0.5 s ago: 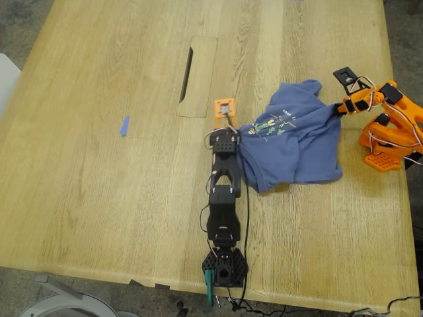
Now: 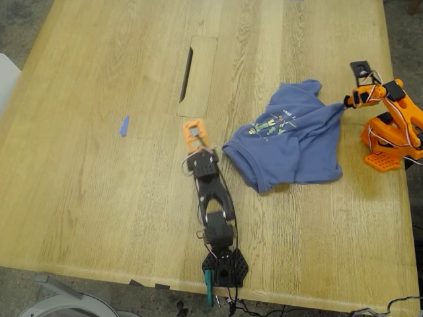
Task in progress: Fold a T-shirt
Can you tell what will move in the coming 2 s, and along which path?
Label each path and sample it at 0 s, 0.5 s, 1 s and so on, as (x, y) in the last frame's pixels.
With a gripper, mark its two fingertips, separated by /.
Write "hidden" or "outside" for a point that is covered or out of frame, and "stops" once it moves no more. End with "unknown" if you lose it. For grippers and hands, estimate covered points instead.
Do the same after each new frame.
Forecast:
left gripper: (201, 162)/(208, 160) (177, 201)/(182, 196) (171, 219)/(176, 214) (164, 238)/(169, 232) (159, 252)/(163, 246)
right gripper: (339, 110)/(344, 108) (352, 105)/(360, 107) (363, 105)/(370, 108) (374, 105)/(381, 108) (383, 106)/(390, 109)

